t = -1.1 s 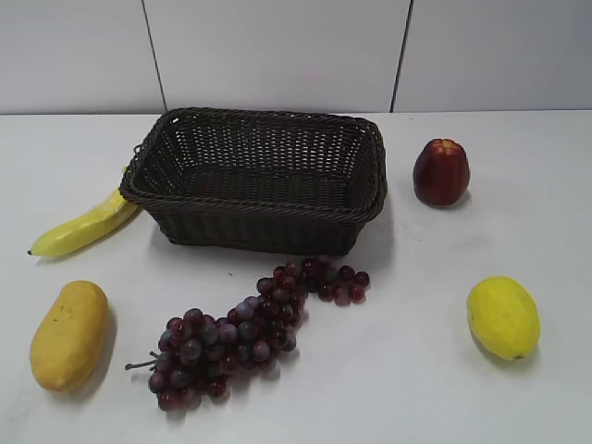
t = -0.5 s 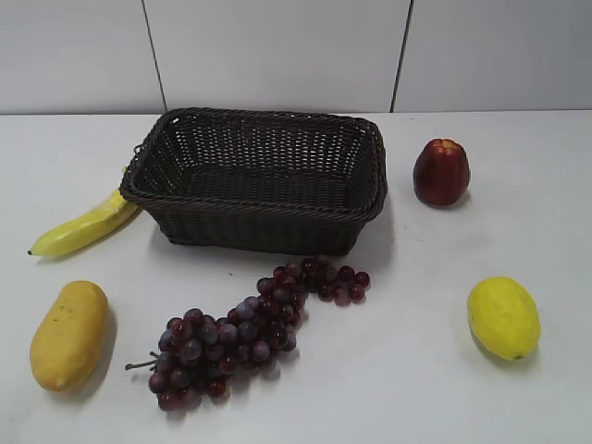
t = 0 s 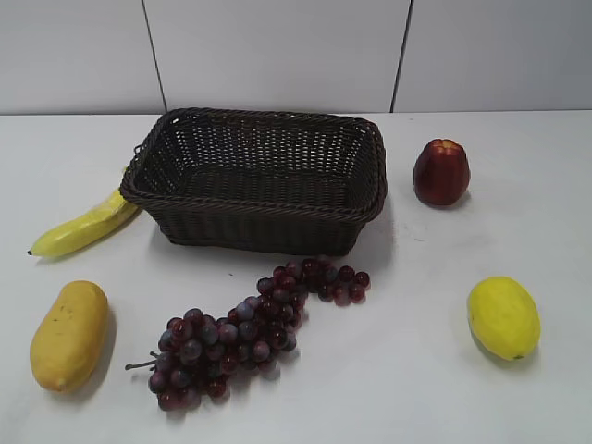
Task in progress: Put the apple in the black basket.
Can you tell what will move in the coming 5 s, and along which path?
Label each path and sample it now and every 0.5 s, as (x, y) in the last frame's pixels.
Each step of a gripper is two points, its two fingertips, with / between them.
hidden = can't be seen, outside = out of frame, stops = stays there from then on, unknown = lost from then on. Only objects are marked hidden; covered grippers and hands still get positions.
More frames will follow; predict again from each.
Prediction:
red apple: (441, 172) (441, 172) (441, 172) (441, 172) (441, 172) (441, 172) (445, 147) (395, 146) (328, 156) (286, 167) (288, 180)
robot's right gripper: outside outside (511, 48)/(576, 41) (438, 97)/(493, 90) (429, 147)/(478, 138) (424, 166)/(466, 158) (429, 149)/(467, 143) (412, 25)/(456, 23) (276, 83)/(317, 71) (277, 176)/(310, 159) (274, 167)/(314, 146)

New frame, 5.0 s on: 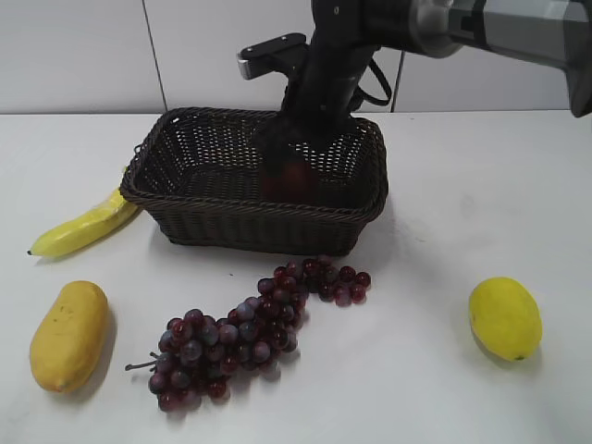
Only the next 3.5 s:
robot's right gripper: (274, 172)/(314, 152) (332, 13)/outside outside outside stops

